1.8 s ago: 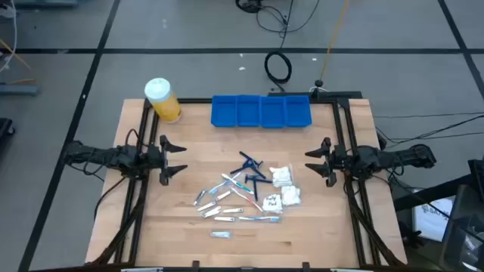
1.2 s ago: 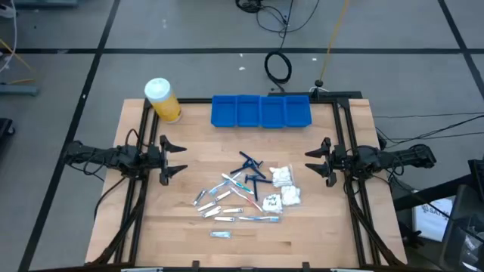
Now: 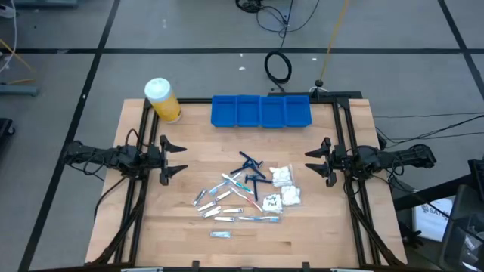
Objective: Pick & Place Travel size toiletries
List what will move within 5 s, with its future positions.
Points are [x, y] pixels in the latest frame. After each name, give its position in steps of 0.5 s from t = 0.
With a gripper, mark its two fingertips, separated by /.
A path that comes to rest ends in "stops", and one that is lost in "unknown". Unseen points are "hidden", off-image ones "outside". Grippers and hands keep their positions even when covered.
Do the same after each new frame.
robot's right gripper: [303, 167]/[303, 157] [303, 167]/[303, 157] [303, 167]/[303, 157] [304, 165]/[304, 156] [306, 164]/[304, 155] [306, 163]/[305, 154] [303, 168]/[302, 158] [286, 175]/[288, 161] [281, 180]/[282, 168] [281, 177]/[281, 171] [279, 164]/[279, 163]

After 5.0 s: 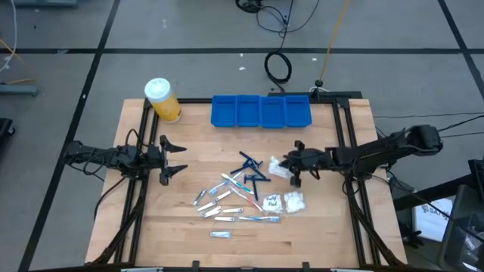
bag of cotton swabs: [281, 168] [291, 129] [297, 106] stops
bag of cotton balls: [294, 202] [294, 202] [294, 202] [294, 202] [294, 202] [294, 202] [294, 202] [294, 202] [294, 199] [287, 187] [283, 152]
robot's right gripper: [279, 164]/[279, 163] [293, 116]/[293, 115] [302, 103]/[302, 103] [300, 104]/[302, 103] [289, 110]/[296, 104] [293, 188]/[292, 176] [294, 207]/[293, 196] [294, 205]/[294, 199] [292, 199]/[292, 199] [284, 188]/[284, 188] [281, 149]/[281, 149]

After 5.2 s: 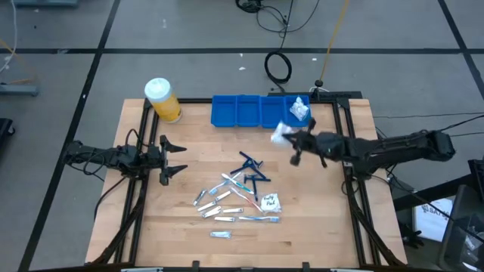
bag of cotton balls: [283, 134] [290, 105] [293, 107] [296, 107] [296, 107] [296, 107] [296, 107] [295, 112] stops
robot's right gripper: [283, 133]/[283, 133] [292, 103]/[292, 103] [294, 106]/[294, 106] [298, 105]/[298, 105] [297, 106]/[299, 105] [294, 106]/[300, 103] [300, 107]/[305, 105] [297, 113]/[301, 110] [296, 113]/[299, 111] [279, 126]/[281, 122] [270, 191]/[270, 178]

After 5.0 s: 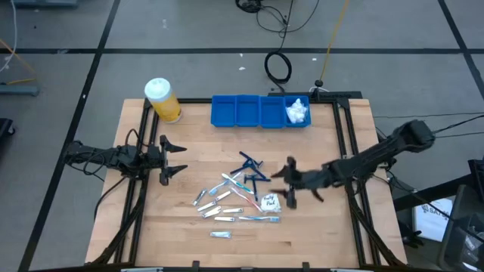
bag of floss picks: [270, 203] [270, 203] [269, 204] [268, 200] [281, 158] [293, 123] [298, 109] stops
robot's right gripper: [270, 191]/[270, 178] [274, 216]/[273, 205] [273, 210]/[273, 207] [273, 206]/[273, 206] [283, 160]/[283, 160] [306, 119]/[306, 119] [300, 113]/[300, 113] [296, 114]/[296, 114] [294, 117]/[299, 113] [295, 106]/[300, 102] [294, 108]/[294, 108]

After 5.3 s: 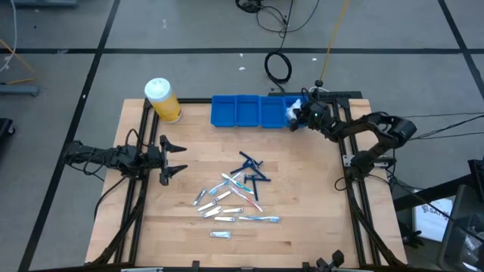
dark blue razor: [257, 179] [257, 179] [257, 179] [257, 179] [257, 179] [257, 180] [257, 181] [256, 181] [254, 181] [253, 159] [273, 119]
robot's right gripper: [295, 112]/[295, 112] [294, 110]/[294, 110] [286, 108]/[290, 105] [265, 167]/[266, 158] [266, 181]/[267, 174] [263, 186]/[263, 179] [265, 184]/[266, 181] [265, 183]/[265, 182] [262, 182]/[262, 181] [259, 161]/[259, 160] [275, 123]/[276, 122]

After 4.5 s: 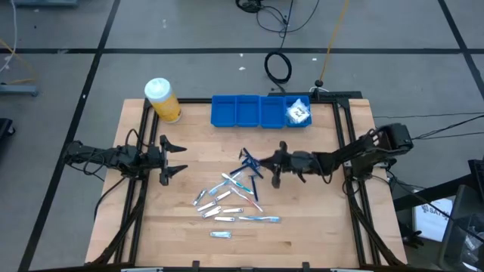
dark blue razor: [253, 159] [273, 119] [275, 117] stops
dark blue razor: [255, 188] [255, 188] [255, 188] [255, 188] [255, 188] [255, 188] [260, 185] [265, 183] [268, 181] stops
red and white toothbrush: [247, 199] [247, 199] [247, 199] [247, 199] [247, 199] [247, 199] [253, 198] [258, 197] [262, 196] stops
robot's right gripper: [259, 161]/[259, 160] [275, 123]/[276, 122] [279, 117]/[280, 116] [278, 117]/[282, 114] [257, 142]/[260, 135] [254, 185]/[257, 178] [251, 192]/[253, 186] [262, 189]/[264, 184] [269, 182]/[272, 178] [271, 187]/[273, 182] [278, 185]/[280, 182]

